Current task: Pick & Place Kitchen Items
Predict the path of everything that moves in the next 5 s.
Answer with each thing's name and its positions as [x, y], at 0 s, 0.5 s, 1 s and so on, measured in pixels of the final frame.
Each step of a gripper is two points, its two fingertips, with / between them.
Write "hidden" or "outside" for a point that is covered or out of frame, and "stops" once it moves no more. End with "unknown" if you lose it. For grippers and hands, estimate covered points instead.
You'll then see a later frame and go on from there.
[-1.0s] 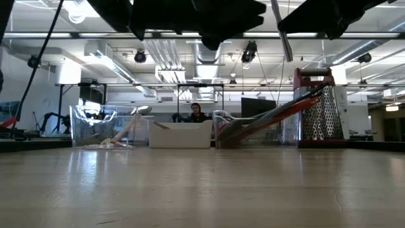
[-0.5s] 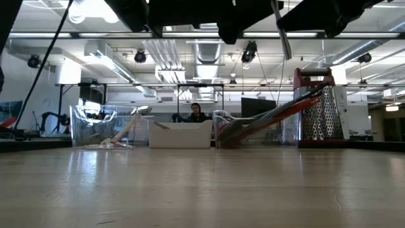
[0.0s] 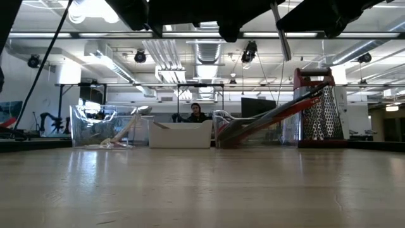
gray plastic knife: [280, 27] [243, 65] [200, 86] [174, 99] hidden hidden hidden hidden hidden hidden hidden
robot's left gripper: outside [253, 41]/[254, 40] [191, 87]/[192, 87] [183, 97]/[183, 97] [182, 119]/[182, 120] [186, 130]/[187, 131] [181, 119]/[183, 122] [188, 69]/[190, 68] [145, 37]/[144, 36] [107, 43]/[107, 43] [104, 71]/[104, 71]
robot's right gripper: [278, 28]/[278, 28] [279, 23]/[280, 29] [278, 24]/[279, 31] [269, 41]/[272, 46] [267, 44]/[270, 47] [267, 44]/[270, 48] [270, 51]/[272, 54] [268, 46]/[269, 49] [286, 37]/[285, 38] [316, 27]/[316, 28] [319, 42]/[319, 42]

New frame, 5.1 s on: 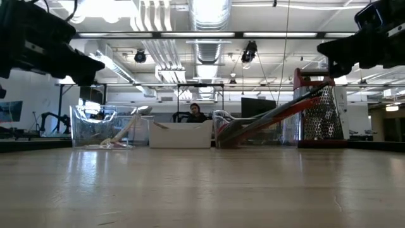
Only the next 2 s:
robot's left gripper: [104, 77]/[104, 77] [105, 87]/[105, 87] stops
robot's right gripper: [318, 49]/[318, 49] [318, 59]/[318, 59] stops

